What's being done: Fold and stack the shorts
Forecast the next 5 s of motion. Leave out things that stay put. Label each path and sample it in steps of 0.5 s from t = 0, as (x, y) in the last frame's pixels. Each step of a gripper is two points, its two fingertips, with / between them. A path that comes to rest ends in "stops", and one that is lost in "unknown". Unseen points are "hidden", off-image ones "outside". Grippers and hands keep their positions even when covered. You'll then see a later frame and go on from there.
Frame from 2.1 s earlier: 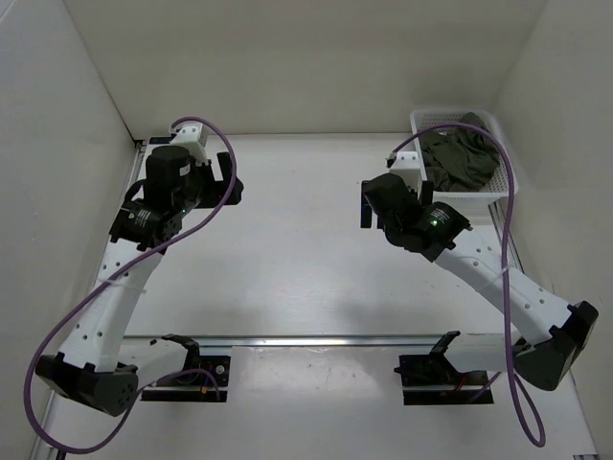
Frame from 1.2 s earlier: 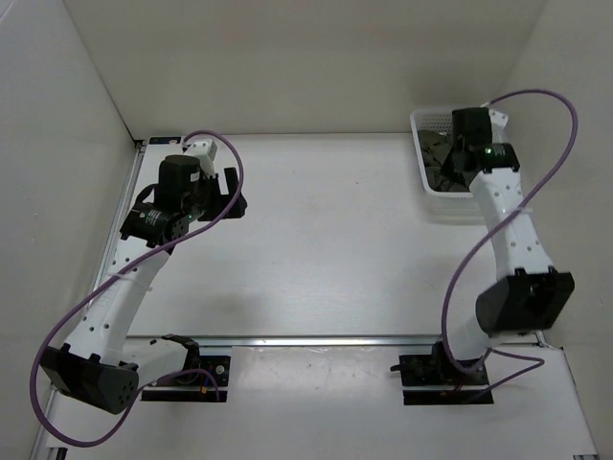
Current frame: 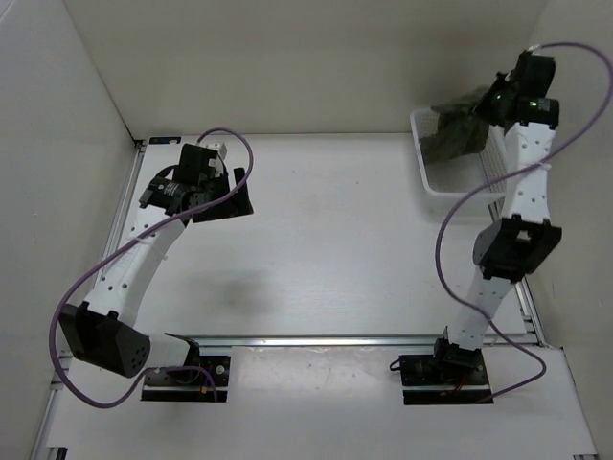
olive green shorts: (457, 128) (392, 182) (330, 241) (313, 240) (350, 232) (378, 227) (383, 226) (383, 226) (384, 224) (385, 218) (386, 215)
robot's left gripper: (219, 215)/(251, 210) (200, 209)/(233, 200) (205, 216)/(237, 208) (230, 271)/(257, 262) (283, 273)/(284, 273) (340, 239)/(362, 238) (307, 250)/(330, 247) (322, 246)/(322, 246) (312, 240)/(317, 239) (308, 238)/(327, 234) (313, 230)/(313, 230)
robot's right gripper: (473, 111)/(473, 111) (402, 90)/(402, 90) (336, 186)/(356, 188) (353, 261)/(378, 263) (383, 239)/(412, 248) (409, 244)/(437, 258) (383, 287)/(403, 307) (379, 283)/(389, 308) (392, 276)/(392, 276) (403, 276)/(403, 276) (413, 262)/(413, 262)

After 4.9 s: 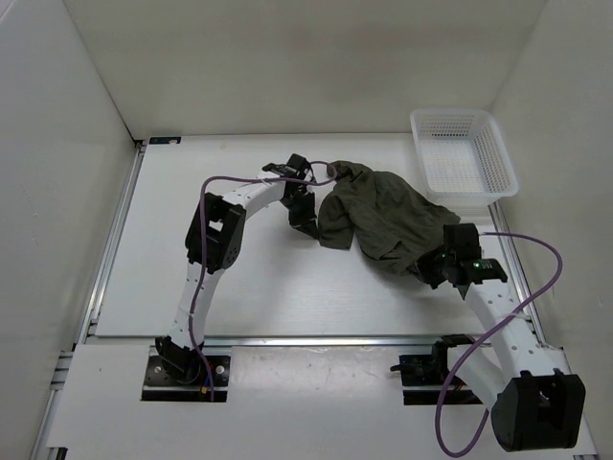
olive green shorts: (386, 216) (385, 214) (385, 212) (384, 210) (335, 168) (328, 243) (328, 244) (327, 237) (327, 225) (324, 148) (331, 225)
robot's left gripper: (318, 237)/(318, 237) (276, 205)/(283, 202) (312, 242)/(336, 239) (318, 229)/(318, 229) (234, 133)/(234, 133) (211, 248)/(231, 239) (224, 272)/(251, 259) (233, 294)/(254, 277) (248, 251)/(248, 251) (210, 113)/(210, 113) (216, 240)/(238, 228)
robot's right gripper: (410, 268)/(410, 268) (416, 253)/(416, 253) (421, 253)/(421, 253) (425, 254)/(425, 254) (429, 159)/(429, 159) (411, 250)/(426, 259) (406, 283)/(417, 292) (391, 281)/(409, 301) (398, 269)/(398, 269) (414, 126)/(414, 126) (400, 246)/(408, 252)

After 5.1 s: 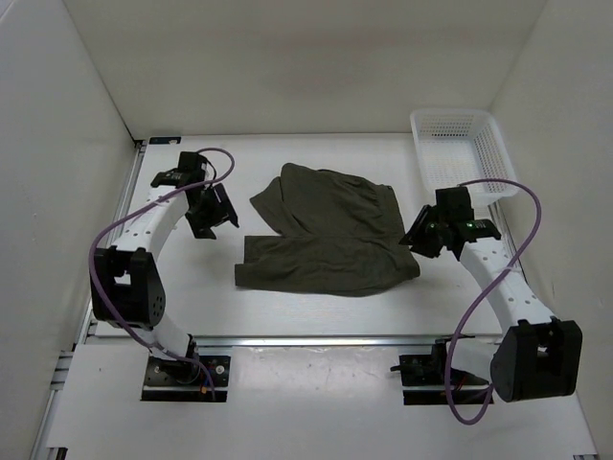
olive green shorts: (332, 235) (332, 235) (332, 234) (333, 213) (334, 208) (335, 221) (335, 228) stops
robot's left gripper: (216, 236)/(237, 225) (219, 285)/(244, 269) (238, 292)/(254, 280) (249, 229)/(249, 229) (243, 217)/(243, 217) (237, 232)/(237, 232) (237, 229)/(262, 218) (251, 244)/(270, 238) (254, 246)/(271, 242) (254, 243)/(268, 240) (256, 250)/(269, 248)
robot's right gripper: (402, 241)/(411, 247) (400, 282)/(419, 301) (399, 275)/(413, 290) (412, 231)/(412, 231) (418, 229)/(418, 229) (420, 244)/(422, 245) (413, 231)/(425, 241) (415, 249)/(425, 257) stops

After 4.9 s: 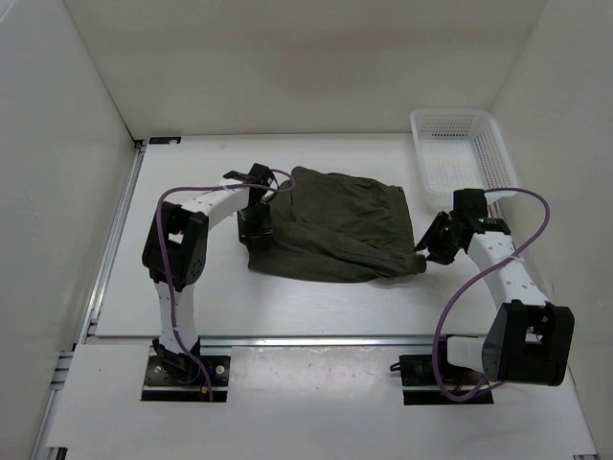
olive green shorts: (335, 228) (335, 228) (335, 228) (335, 227) (336, 228) (336, 228) (336, 228) (336, 226) (325, 154) (307, 190) (317, 229)
robot's left gripper: (254, 248)/(267, 246) (262, 252)/(262, 252) (260, 246)/(260, 246) (263, 249)/(263, 249) (259, 234)/(259, 234) (258, 235)/(258, 235) (258, 236)/(258, 236) (257, 237)/(257, 237) (238, 128)/(238, 128) (210, 165)/(210, 165) (219, 268)/(230, 261)
robot's right gripper: (417, 249)/(427, 257) (417, 249)/(427, 256) (416, 250)/(427, 259) (416, 250)/(428, 259) (405, 261)/(421, 275) (405, 275)/(419, 291) (405, 283)/(417, 298) (411, 275)/(411, 275) (426, 128)/(426, 128) (410, 183)/(410, 183) (404, 246)/(417, 255)

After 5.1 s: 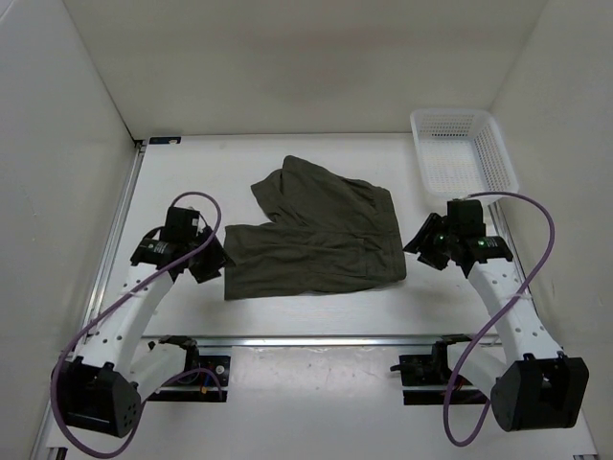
olive green shorts: (319, 236) (319, 236) (319, 236) (321, 224) (320, 227) (320, 227) (320, 212) (324, 179) (301, 239) (315, 228) (313, 198)
robot's left gripper: (221, 273)/(234, 264) (225, 312)/(247, 292) (240, 289)/(240, 289) (243, 273)/(243, 273) (242, 274)/(242, 274) (242, 273)/(242, 273) (239, 224)/(239, 224) (174, 135)/(174, 135) (147, 166)/(147, 166) (220, 164)/(220, 164) (211, 146)/(211, 146)
robot's right gripper: (405, 248)/(418, 257) (397, 277)/(414, 291) (387, 286)/(401, 302) (397, 243)/(399, 245) (394, 264)/(409, 277) (386, 272)/(400, 288) (396, 229)/(396, 229) (442, 150)/(442, 150) (435, 186)/(435, 186) (383, 192)/(383, 192) (381, 159)/(381, 159)

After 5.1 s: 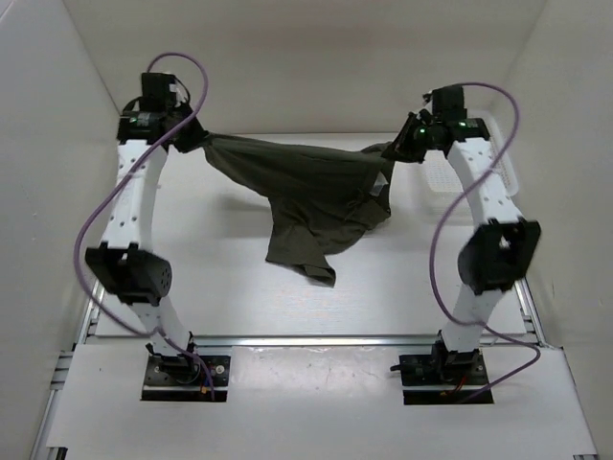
olive green shorts: (312, 195) (307, 178) (311, 225) (311, 221) (308, 218) (308, 218) (308, 219) (304, 220) (302, 226) stops
robot's left gripper: (207, 140)/(207, 140) (136, 143)/(136, 143) (183, 132)/(183, 132) (218, 177)/(218, 176) (206, 187)/(223, 178) (276, 263)/(288, 261) (269, 268)/(274, 267) (243, 256)/(243, 256) (204, 229)/(228, 219) (233, 259)/(253, 252) (256, 282)/(256, 282)
robot's right gripper: (385, 155)/(385, 155) (443, 154)/(443, 154) (419, 173)/(419, 173) (371, 170)/(384, 178) (387, 200)/(399, 205) (378, 222)/(397, 231) (372, 228)/(390, 237) (374, 225)/(374, 225) (378, 239)/(379, 240) (379, 232)/(395, 238) (381, 237)/(396, 243)

